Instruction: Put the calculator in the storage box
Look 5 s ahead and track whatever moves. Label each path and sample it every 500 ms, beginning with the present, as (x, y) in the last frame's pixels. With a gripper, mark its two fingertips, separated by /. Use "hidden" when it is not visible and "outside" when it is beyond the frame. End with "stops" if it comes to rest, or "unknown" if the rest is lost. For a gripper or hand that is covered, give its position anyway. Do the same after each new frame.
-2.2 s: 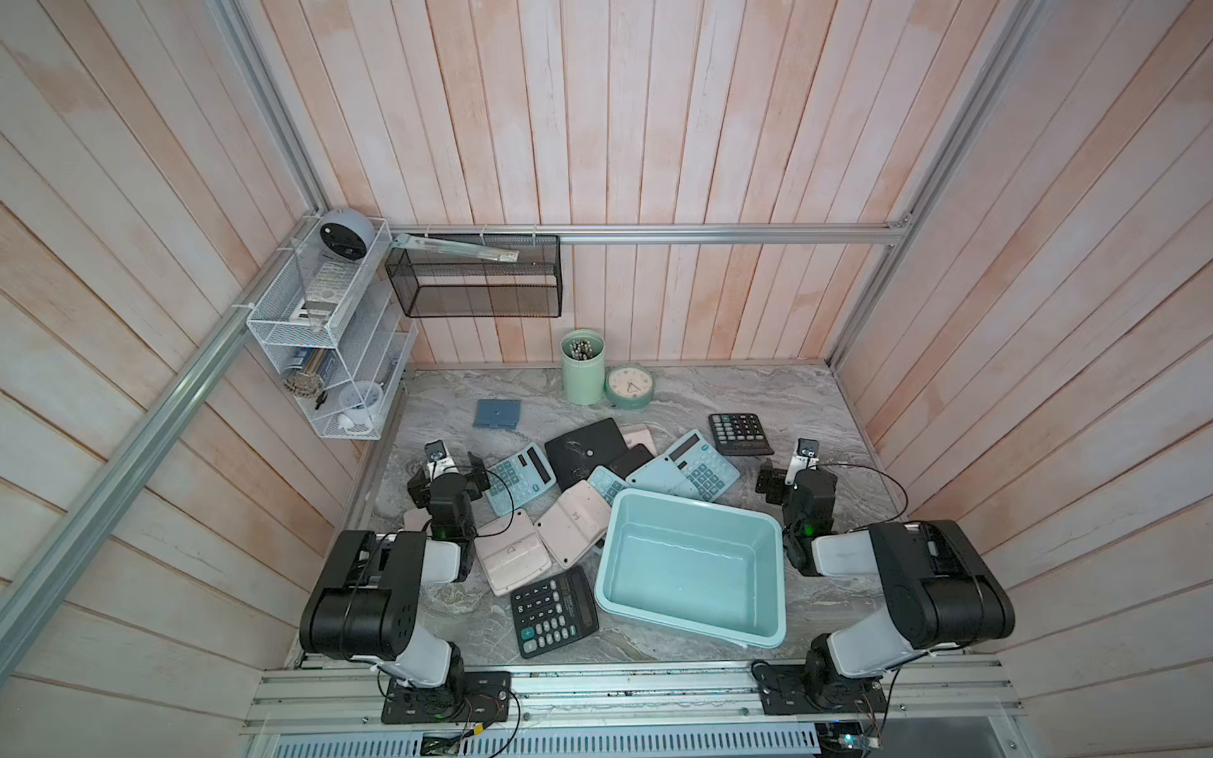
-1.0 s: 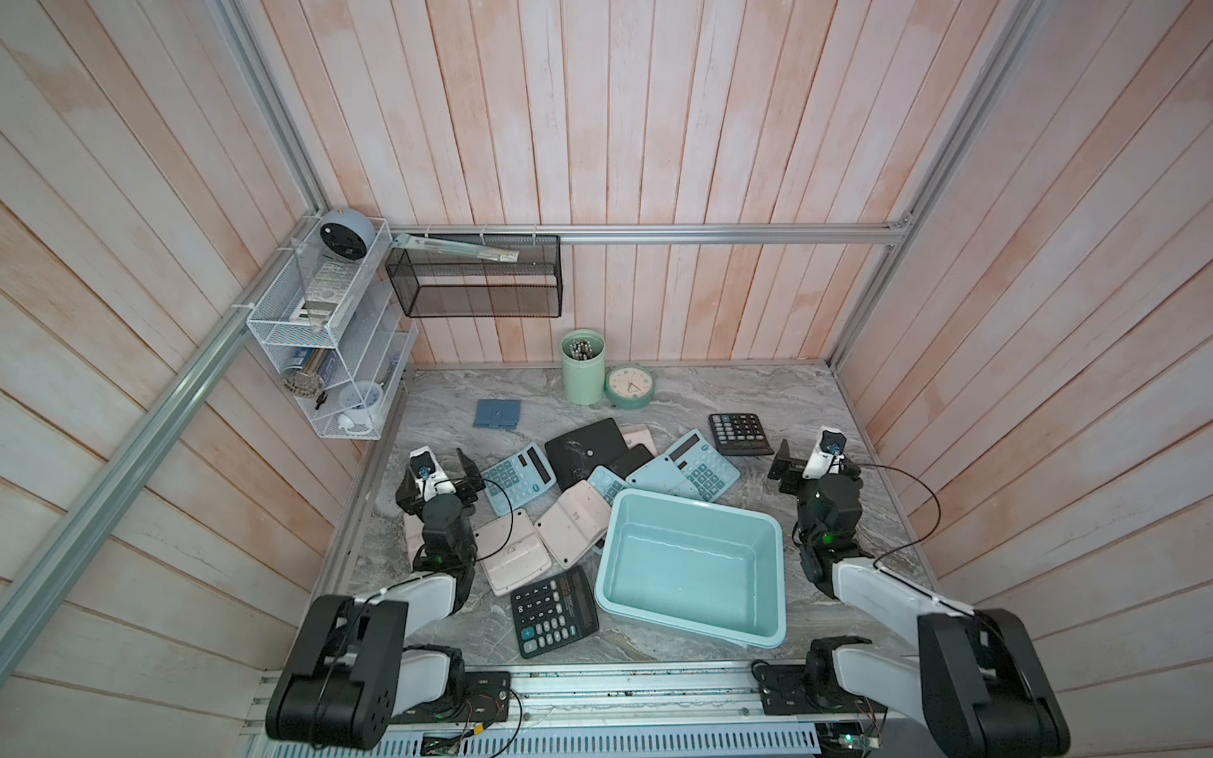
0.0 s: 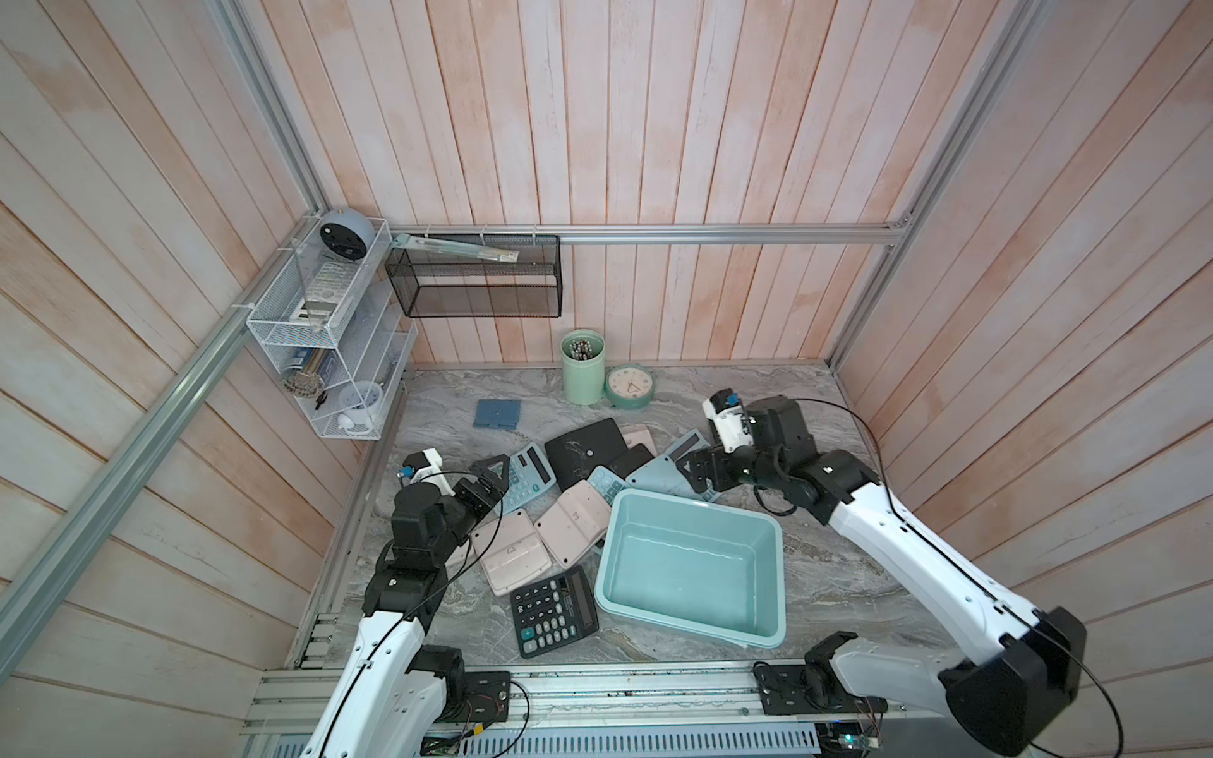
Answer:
teal storage box: (692, 567) (692, 567) (692, 567) (689, 565) (678, 555) (679, 543) (689, 530) (699, 516) stops
light blue calculator: (661, 483) (661, 483) (661, 483) (661, 483) hidden hidden hidden (751, 476) stops
robot's left gripper: (482, 487)/(506, 458) (483, 495)/(509, 466) (485, 495)/(510, 465) (485, 495)/(510, 465) (486, 496)/(511, 466) (486, 496)/(510, 466) (486, 497)/(510, 467) (478, 519)/(504, 485) (470, 560)/(498, 521) (479, 598)/(507, 558) (501, 612)/(524, 578)
robot's right gripper: (677, 465)/(717, 451) (653, 492)/(683, 458) (659, 497)/(685, 461) (666, 513)/(688, 480) (668, 497)/(674, 487) (693, 475)/(699, 470) (727, 462)/(734, 460) (737, 474)/(759, 471) (675, 486)/(700, 479) (590, 552)/(607, 541) (575, 575)/(593, 566)

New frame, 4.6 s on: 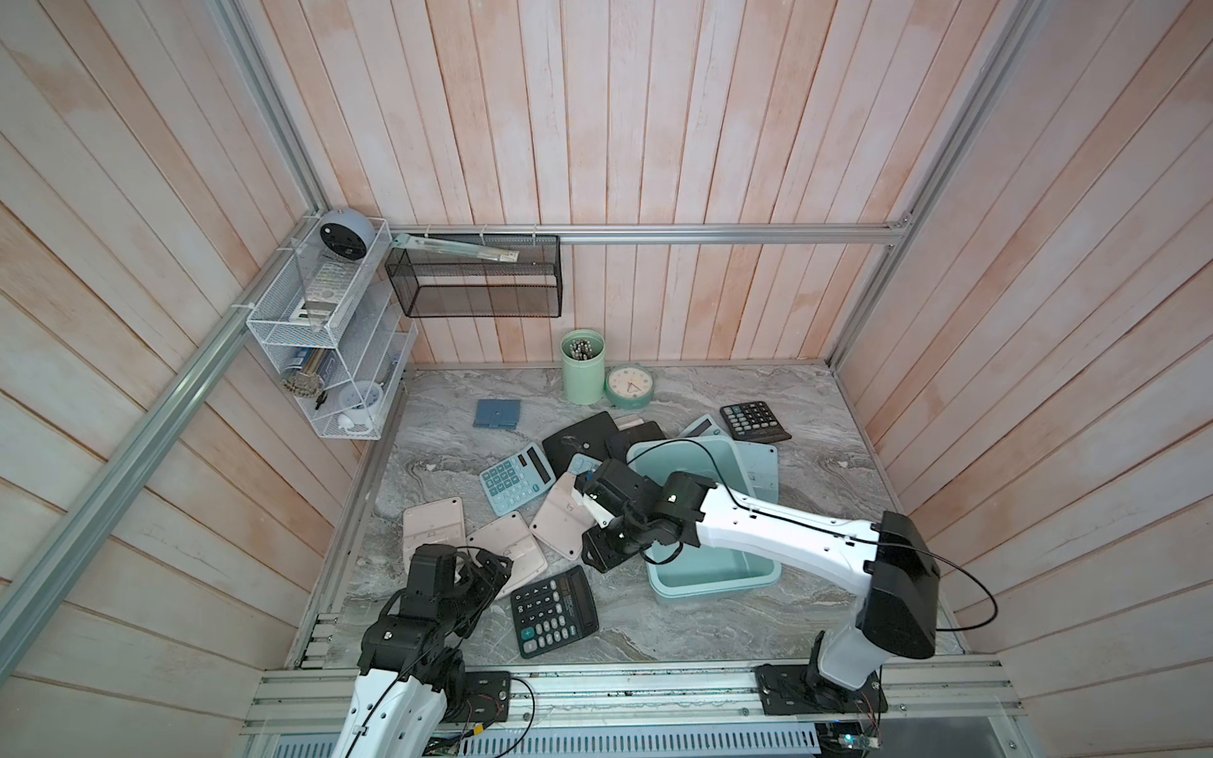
large black calculator: (553, 612) (553, 612) (554, 612) (555, 610) (557, 591) (598, 528) (683, 474) (709, 491) (688, 506) stops
robot's left gripper: (484, 602)/(511, 563) (504, 611)/(526, 579) (513, 608)/(532, 576) (514, 607)/(533, 576) (508, 603)/(530, 572) (480, 582)/(512, 547) (491, 572)/(522, 538) (515, 558)/(548, 530) (515, 559)/(546, 531) (516, 561)/(546, 531) (505, 554)/(533, 520)
robot's right gripper: (583, 559)/(600, 550) (576, 579)/(594, 570) (574, 593)/(589, 587) (574, 587)/(583, 585) (571, 576)/(577, 575) (614, 511)/(620, 511) (723, 455)/(730, 457) (737, 474)/(744, 475) (702, 489)/(709, 489) (699, 488)/(707, 488) (702, 472)/(720, 471)

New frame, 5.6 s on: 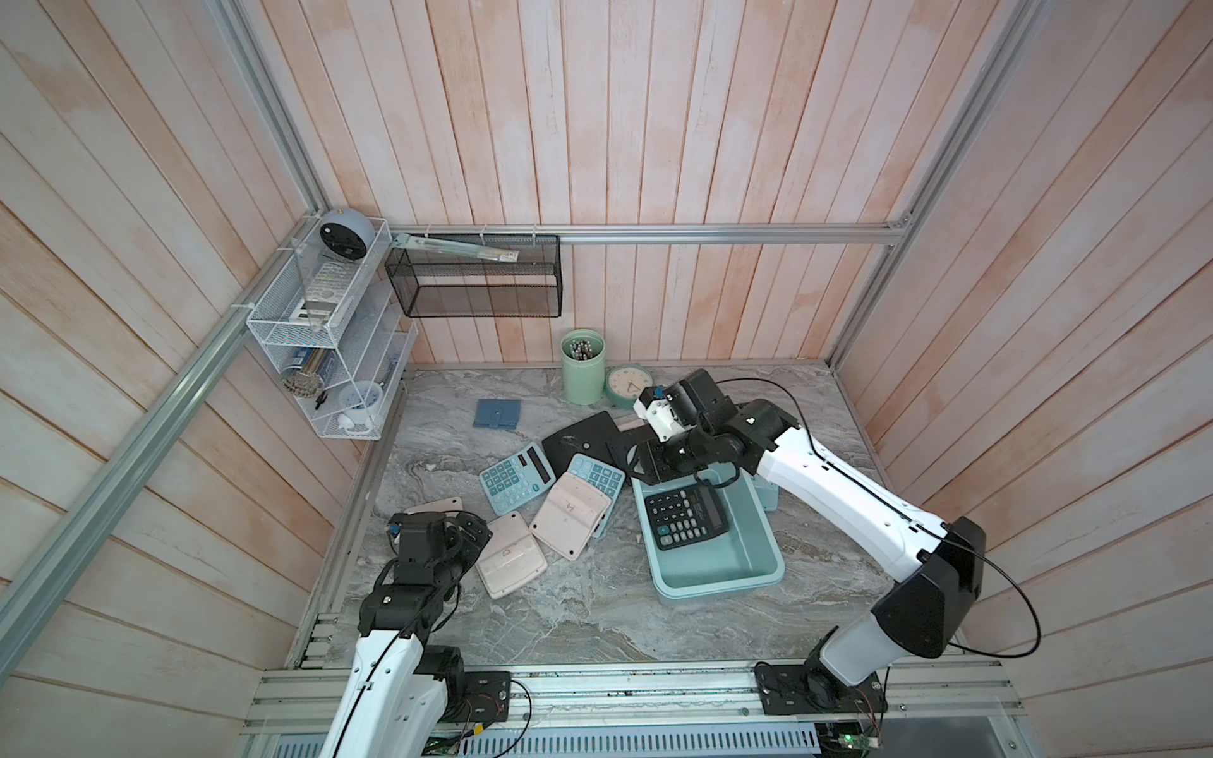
pink calculator: (508, 555) (508, 555) (508, 555) (512, 546) (506, 546) (505, 535) (504, 525) (498, 515) (507, 529) stops
robot's left gripper: (454, 564)/(483, 522) (471, 582)/(492, 539) (478, 583)/(493, 540) (494, 562)/(498, 528) (499, 549)/(500, 533) (500, 549)/(501, 541) (498, 539)/(499, 531) (493, 516)/(492, 507) (496, 532)/(495, 522) stops
robot's right gripper: (626, 472)/(646, 468) (556, 513)/(574, 509) (533, 529)/(550, 527) (525, 535)/(541, 534) (521, 536)/(536, 536) (528, 539)/(543, 538) (530, 551)/(546, 537) (533, 560)/(553, 524) (529, 548)/(553, 501) (522, 546)/(534, 515) (522, 534)/(525, 525)

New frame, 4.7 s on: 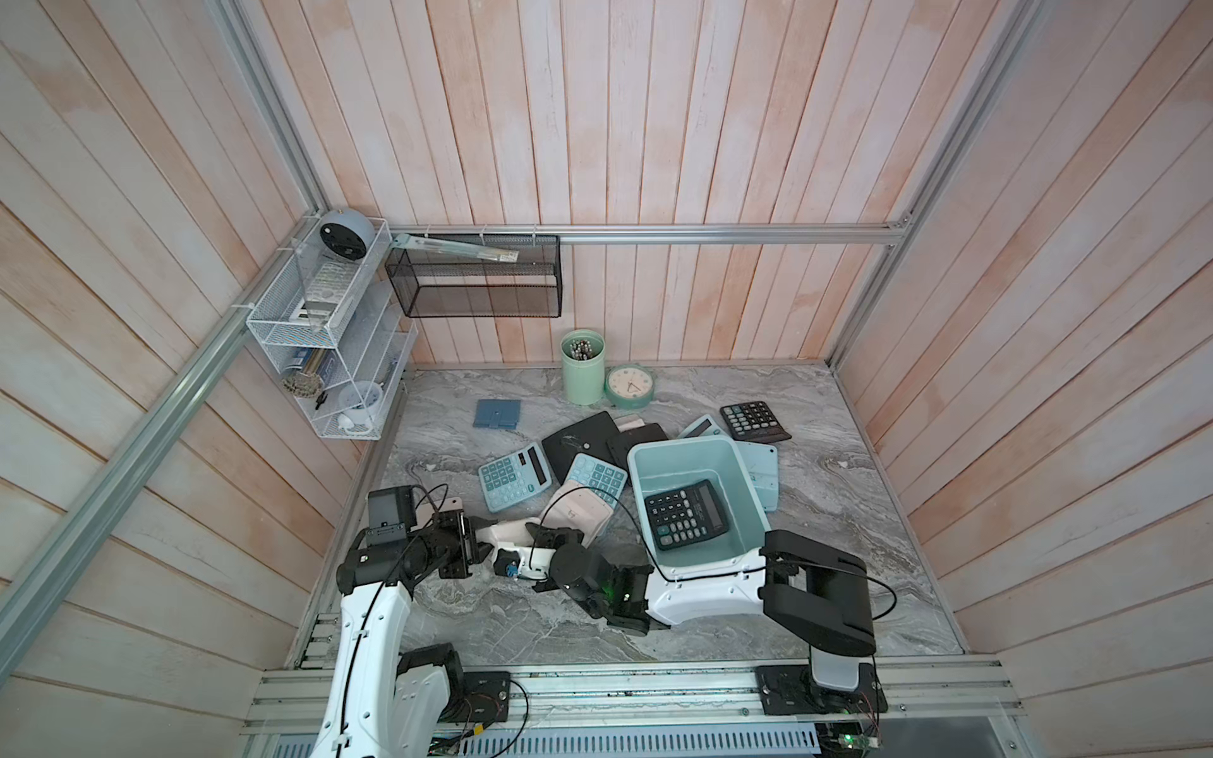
pink calculator: (512, 534) (508, 525) (576, 460) (705, 419) (725, 478) (702, 539) (705, 549) (712, 551) (711, 555) (705, 561) (699, 567)
robot's left gripper: (498, 536)/(497, 526) (499, 545)/(490, 493) (470, 523)/(474, 470) (487, 530)/(500, 485) (490, 534)/(506, 492) (491, 541)/(507, 499) (491, 543)/(509, 502) (493, 539)/(510, 498) (494, 538)/(511, 498) (492, 541)/(511, 501) (481, 542)/(504, 501)
robot's right gripper: (522, 538)/(527, 523) (525, 528)/(528, 519) (587, 464)/(595, 458) (725, 430)/(735, 428) (741, 491)/(750, 489) (716, 536)/(725, 533) (717, 538)/(725, 534) (729, 537)/(738, 534) (726, 558)/(734, 556) (733, 562)/(752, 559) (717, 533)/(742, 529)

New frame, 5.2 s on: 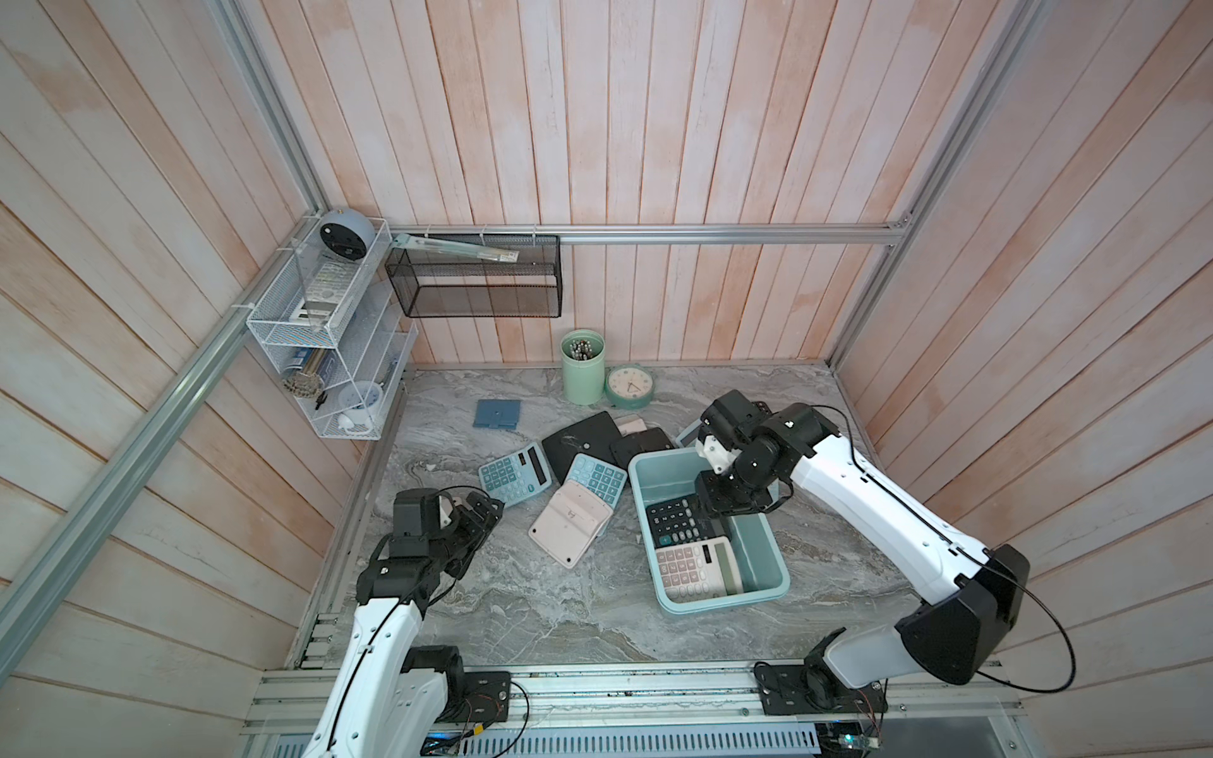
robot's left gripper: (476, 544)/(502, 504) (483, 562)/(506, 521) (502, 575)/(517, 531) (521, 567)/(534, 530) (529, 555)/(540, 524) (526, 553)/(537, 523) (527, 555)/(537, 524) (540, 550)/(549, 521) (539, 547)/(548, 518) (519, 546)/(527, 517) (516, 557)/(525, 527)
robot's right gripper: (696, 514)/(721, 511) (606, 483)/(628, 477) (569, 481)/(590, 476) (582, 482)/(603, 479) (575, 484)/(595, 482) (582, 489)/(604, 484) (575, 492)/(596, 486) (577, 504)/(597, 499) stops

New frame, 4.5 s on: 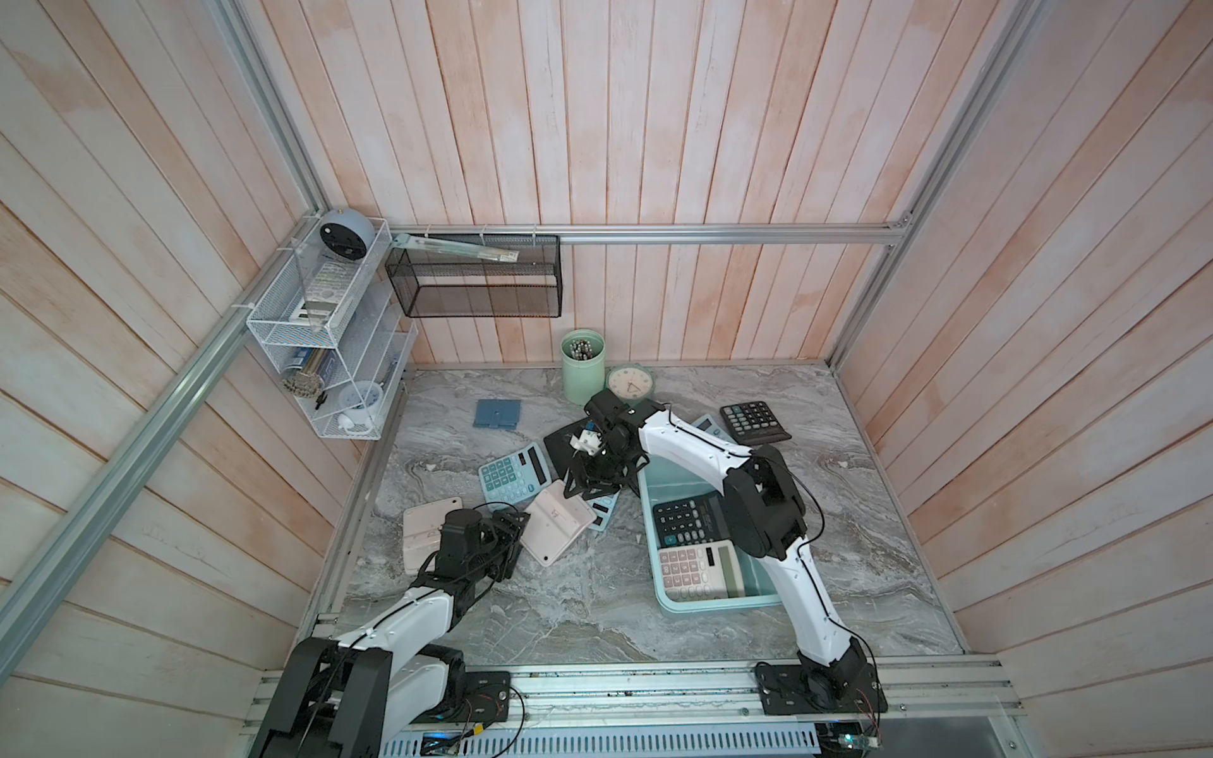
pink calculator: (555, 521) (553, 523) (555, 517) (545, 512) (538, 504) (556, 466) (601, 471) (652, 488) (702, 506) (695, 514) (692, 520)
robot's left gripper: (519, 546)/(527, 517) (516, 557)/(525, 527) (526, 547)/(534, 518) (522, 548)/(529, 519) (513, 555)/(521, 525) (495, 540)/(511, 504) (491, 544)/(514, 503) (506, 542)/(530, 503) (510, 550)/(532, 510) (510, 549)/(532, 510) (520, 549)/(538, 509)
robot's right gripper: (564, 496)/(583, 499) (569, 500)/(590, 502) (562, 501)/(584, 506) (550, 494)/(560, 501) (545, 487)/(549, 491) (562, 453)/(565, 456) (660, 425)/(664, 427) (723, 478)/(730, 480) (690, 497)/(698, 496) (672, 499)/(680, 498) (657, 503)/(677, 500)

